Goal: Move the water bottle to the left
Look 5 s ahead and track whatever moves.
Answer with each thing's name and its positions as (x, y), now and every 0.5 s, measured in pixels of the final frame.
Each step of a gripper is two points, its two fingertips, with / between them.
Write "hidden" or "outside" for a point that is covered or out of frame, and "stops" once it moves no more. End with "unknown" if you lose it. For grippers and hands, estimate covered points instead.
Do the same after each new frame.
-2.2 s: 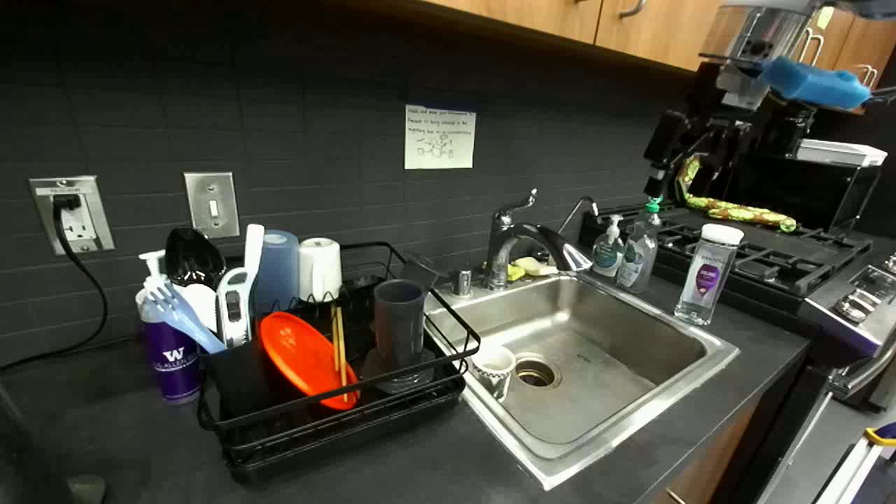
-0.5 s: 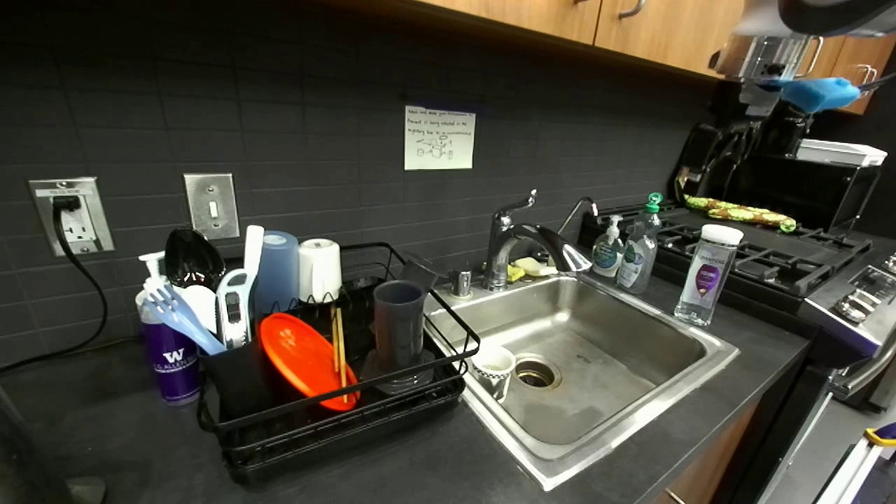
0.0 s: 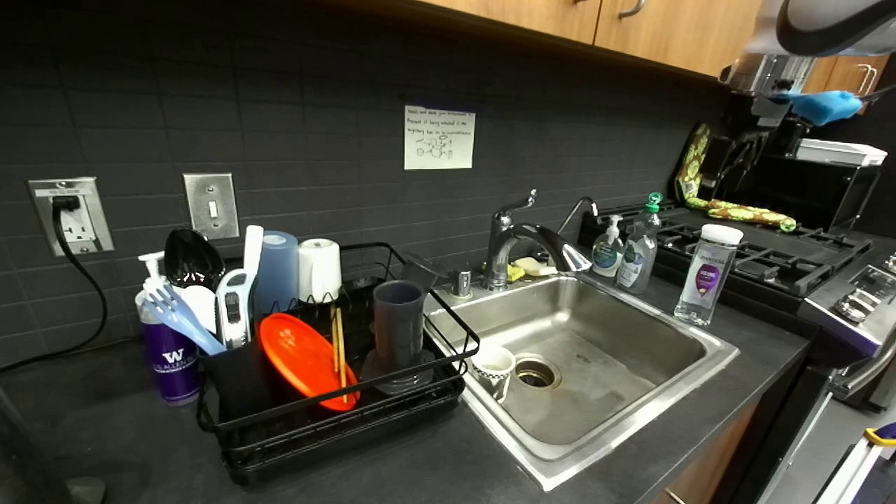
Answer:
gripper: (727, 192)/(704, 201) (729, 191)/(711, 202) (740, 197)/(724, 207) (738, 204)/(722, 215) (737, 214)/(721, 225) (737, 221)/(723, 233) (734, 224)/(720, 236) (728, 229)/(714, 241) (722, 238)/(711, 249) stops

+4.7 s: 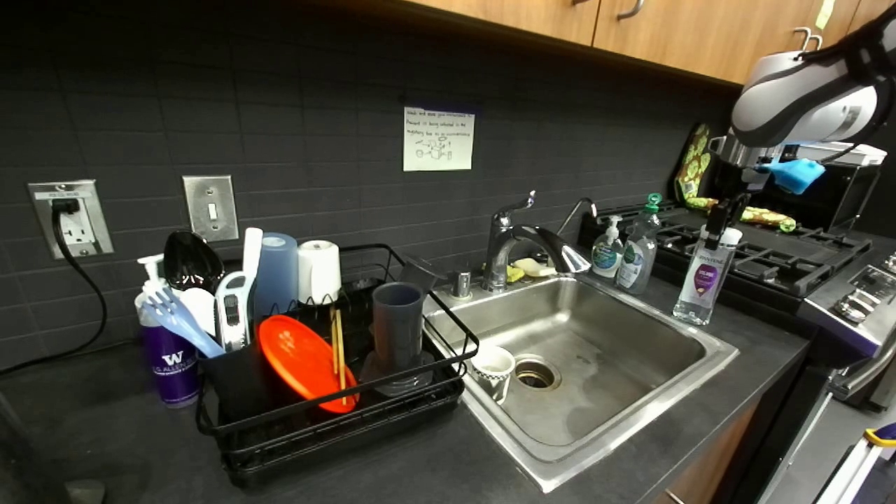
clear Pantene bottle with white cap: (707, 274) (698, 265) (694, 259) (687, 260) (674, 260) (668, 268) (661, 281) (649, 299) (641, 319) (628, 329) (605, 336)
gripper: (720, 241)/(711, 249) (713, 232)/(702, 239) (709, 225)/(698, 233) (704, 223)/(694, 232) (689, 221)/(681, 229) (682, 226)/(675, 236) (675, 236)/(671, 248) (661, 248)/(659, 264) (653, 265)/(653, 286) (644, 271)/(647, 295) (614, 273)/(617, 298)

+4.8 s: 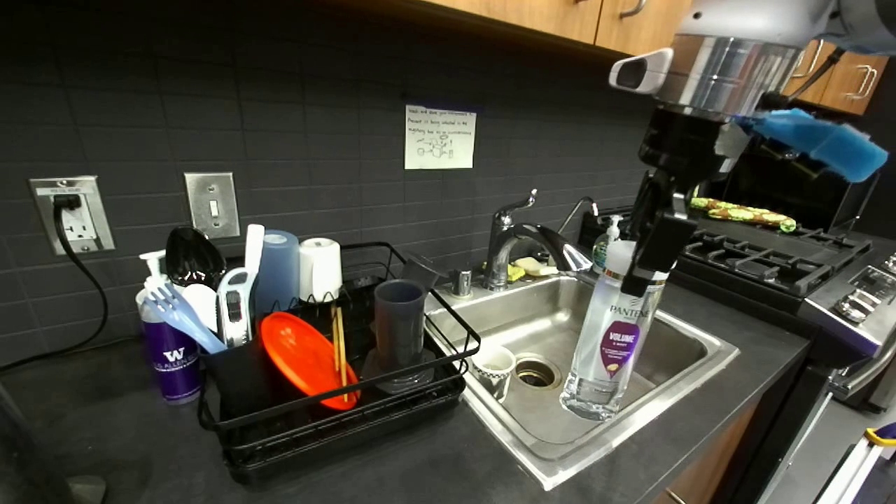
clear Pantene bottle with white cap: (615, 330) (590, 345) (566, 358) (535, 381) (507, 391) (479, 400) (470, 407) stops
gripper: (627, 270)/(630, 294) (598, 281)/(602, 308) (573, 288)/(578, 318) (544, 306)/(549, 341) (507, 320)/(509, 357) (483, 327)/(483, 364) (477, 339)/(478, 377) (473, 335)/(473, 374) (465, 304)/(463, 364) (462, 296)/(459, 353) (464, 280)/(461, 335)

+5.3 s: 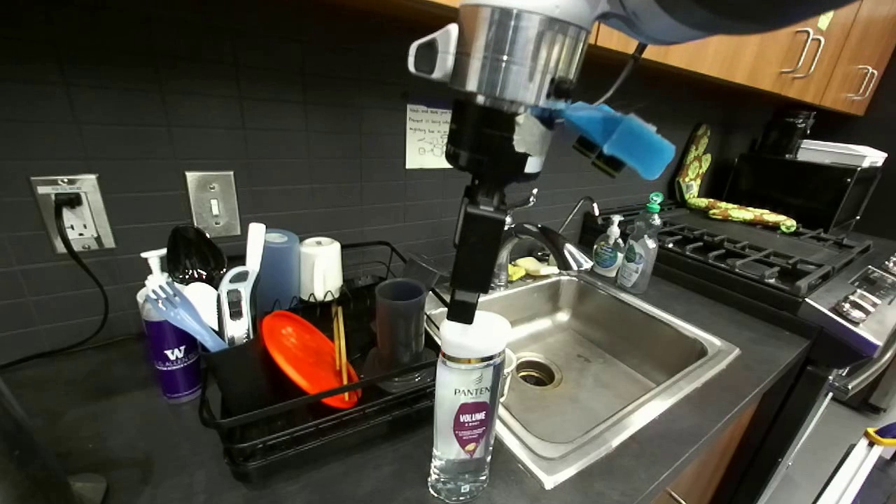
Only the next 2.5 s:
gripper: (465, 270)/(459, 320) (475, 248)/(464, 286) (490, 214)/(477, 241) (517, 199)/(503, 222) (543, 194)/(526, 213) (567, 194)/(546, 209)

